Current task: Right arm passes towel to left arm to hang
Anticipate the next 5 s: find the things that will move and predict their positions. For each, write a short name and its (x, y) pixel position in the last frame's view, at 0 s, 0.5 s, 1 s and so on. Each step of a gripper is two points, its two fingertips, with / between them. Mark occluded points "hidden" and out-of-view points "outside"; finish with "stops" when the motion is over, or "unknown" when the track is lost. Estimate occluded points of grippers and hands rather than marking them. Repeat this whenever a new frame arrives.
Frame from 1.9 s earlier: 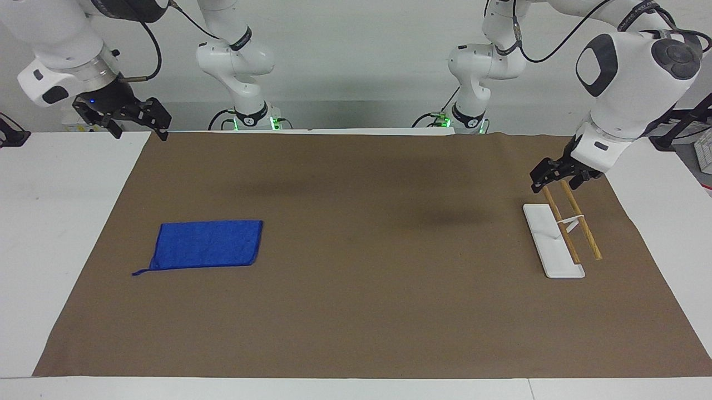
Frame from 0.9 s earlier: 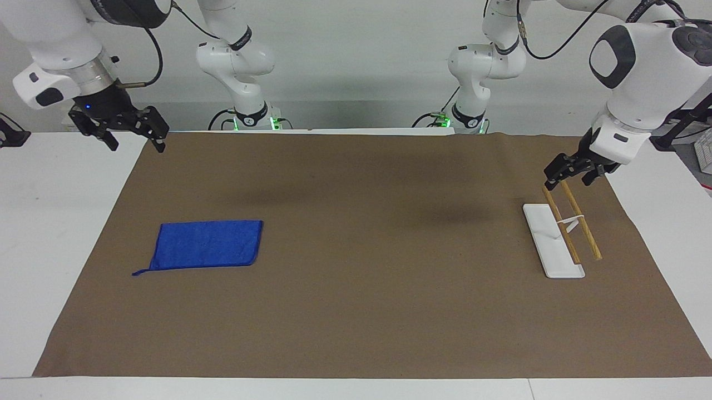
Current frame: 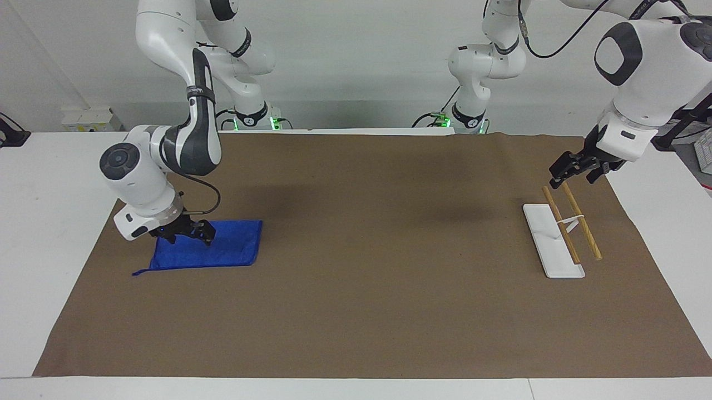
blue towel: (207, 244) (207, 244) (207, 244) (207, 244) (208, 245) (218, 243) (261, 231) (333, 212) (383, 213) (424, 206) (437, 203)
robot's left gripper: (556, 186)/(590, 180) (542, 186)/(578, 182) (529, 186)/(564, 184) (529, 187)/(563, 186) (529, 188)/(562, 186) (529, 188)/(562, 186) (531, 192)/(566, 191) (524, 194)/(557, 189) (494, 197)/(509, 177) (483, 219)/(481, 195) (490, 233)/(485, 209)
robot's right gripper: (175, 241)/(208, 243) (183, 247)/(214, 248) (191, 247)/(218, 247) (197, 247)/(215, 247) (202, 248)/(211, 248) (207, 243)/(208, 243) (244, 225)/(245, 225) (324, 206)/(324, 207) (371, 205)/(371, 206) (414, 195)/(414, 196) (430, 189)/(429, 190)

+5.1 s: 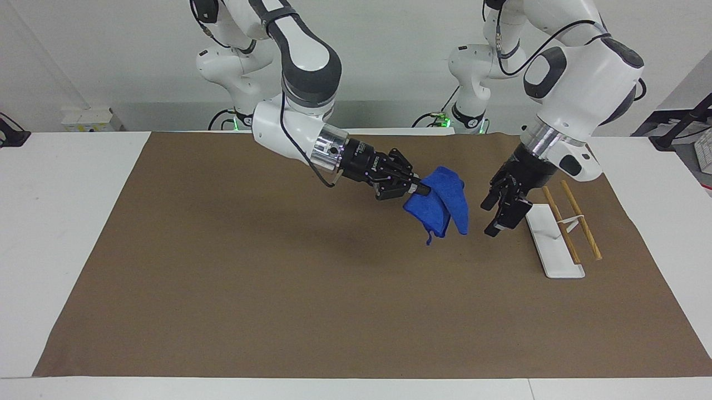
blue towel: (438, 202) (437, 202) (436, 204) (436, 204) (481, 239) (510, 225) (516, 219) (531, 222) (575, 232) (600, 231) (604, 229)
robot's left gripper: (491, 233)/(486, 210) (455, 231)/(454, 210) (452, 231)/(451, 219) (455, 226)/(455, 226) (482, 228)/(483, 227) (524, 219)/(524, 218) (533, 206)/(533, 205) (564, 222)/(565, 221) (609, 226)/(609, 226) (656, 223)/(656, 222) (661, 221)/(661, 221)
robot's right gripper: (429, 189)/(429, 190) (430, 189)/(430, 190) (430, 189)/(430, 190) (430, 188)/(430, 190) (427, 180)/(426, 197) (374, 210)/(399, 212) (271, 237)/(304, 235) (200, 198)/(240, 201) (141, 132)/(182, 139) (132, 125)/(174, 130) (140, 130)/(182, 135)

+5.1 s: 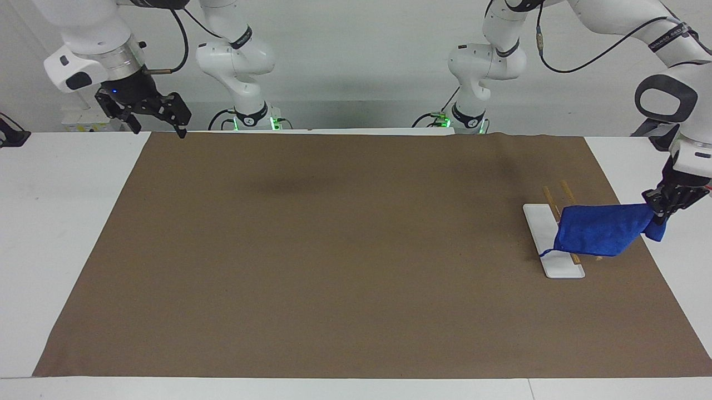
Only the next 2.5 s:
blue towel: (604, 229) (589, 232) (584, 234) (575, 240) stops
robot's left gripper: (658, 222)/(659, 222) (633, 224)/(634, 223) (621, 222)/(630, 220) (613, 219)/(645, 213) (607, 212)/(640, 206) (540, 202)/(572, 194)

